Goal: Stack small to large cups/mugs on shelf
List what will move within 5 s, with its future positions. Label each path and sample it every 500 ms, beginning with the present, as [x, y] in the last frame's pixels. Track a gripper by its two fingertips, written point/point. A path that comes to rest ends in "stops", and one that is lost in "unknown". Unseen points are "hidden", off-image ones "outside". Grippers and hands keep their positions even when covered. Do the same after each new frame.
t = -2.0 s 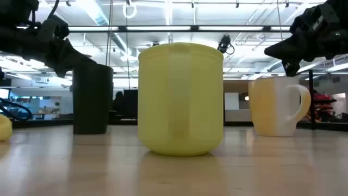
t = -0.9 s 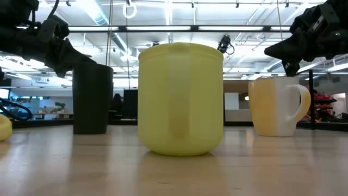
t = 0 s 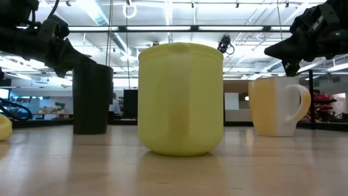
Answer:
robot's left gripper: [96, 65]/[96, 64] [98, 59]/[98, 58] [100, 46]/[100, 45] [98, 23]/[98, 21] outside outside outside [95, 10]/[94, 7] outside outside outside
robot's right gripper: [264, 52]/[264, 54] [264, 52]/[264, 54] [262, 42]/[262, 44] outside outside outside outside outside outside outside outside

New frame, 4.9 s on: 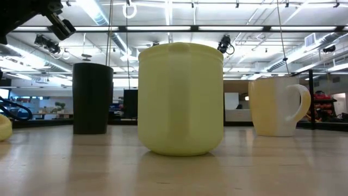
pale yellow mug: [181, 100] [181, 100] [181, 100] [181, 100] [181, 100] [181, 100] [183, 98] [180, 83] [187, 59] [200, 22] [218, 25]
robot's left gripper: outside outside outside outside outside [74, 2]/outside [74, 3]/outside [74, 5]/[71, 0] [74, 5]/[72, 1] [74, 5]/[72, 1] [75, 7]/[73, 4]
robot's right gripper: outside outside [191, 6]/[202, 20] [209, 27]/[223, 40] [212, 44]/[226, 56] [210, 64]/[222, 73] [207, 74]/[215, 79] [213, 88]/[215, 89] [225, 57]/[227, 58] [223, 16]/[224, 17] [217, 19]/[217, 20]

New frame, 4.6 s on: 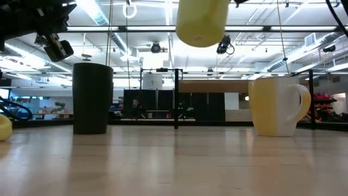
pale yellow mug: [203, 15] [222, 28] [242, 41] [255, 54] [268, 67] stops
robot's left gripper: [74, 6]/[73, 2] [75, 7]/[74, 4] [82, 13]/[82, 11] [85, 15]/[84, 13] [86, 16]/[86, 15] [88, 18]/[87, 16] [88, 21]/[87, 18] [88, 22]/[87, 19] [88, 22]/[88, 19] outside [116, 0]/outside
robot's right gripper: [219, 15]/[219, 15] [219, 22]/[220, 22] [246, 36]/[247, 37] [279, 51]/[280, 51] [276, 61]/[276, 61] [276, 62]/[277, 62] [276, 62]/[277, 62] [275, 62]/[279, 62] [271, 53]/[276, 53] [276, 14]/[280, 16] [263, 22]/[264, 22]

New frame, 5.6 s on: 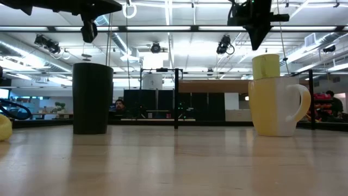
robot's left gripper: [121, 8]/[121, 6] [121, 8]/[121, 7] [121, 6]/[121, 6] [121, 6]/[121, 6] [121, 7]/[121, 6] [120, 6]/[120, 4] [114, 25]/[114, 24] stops
robot's right gripper: [255, 50]/[255, 50] [254, 56]/[254, 56] [260, 61]/[260, 61] [268, 58]/[268, 58] [268, 51]/[268, 51] outside [302, 6]/[303, 6] [286, 48]/[293, 50] [276, 59]/[280, 59] [285, 76]/[290, 77] [280, 83]/[288, 84]

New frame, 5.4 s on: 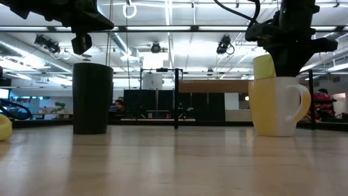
yellow and white mug: [278, 107] [278, 107] [277, 95] [276, 84] [276, 73] [253, 37] [247, 46] [238, 64] [219, 47] [224, 51] [229, 54]
robot's right gripper: [280, 83]/[288, 84] [284, 90]/[291, 91] [287, 93]/[293, 94] [286, 90]/[288, 90] [284, 67]/[285, 67] [262, 33]/[263, 34] [256, 40]/[256, 41] [244, 57]/[245, 57] [229, 42]/[230, 42] [232, 43]/[233, 44] [246, 48]/[247, 48]

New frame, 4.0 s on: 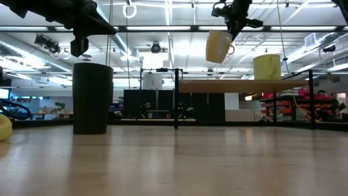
yellow and white mug: [219, 47] [224, 51] [229, 54] [234, 58] [235, 61] [235, 63] [234, 64] stops
robot's right gripper: [229, 42]/[230, 42] [232, 43]/[233, 44] [246, 48]/[247, 48] [245, 52]/[246, 52] [246, 55]/[246, 55] [247, 57]/[248, 57] [244, 57]/[245, 57] [244, 57]/[244, 57] [243, 60]/[245, 60] [243, 60]/[246, 60] [239, 56]/[244, 56]

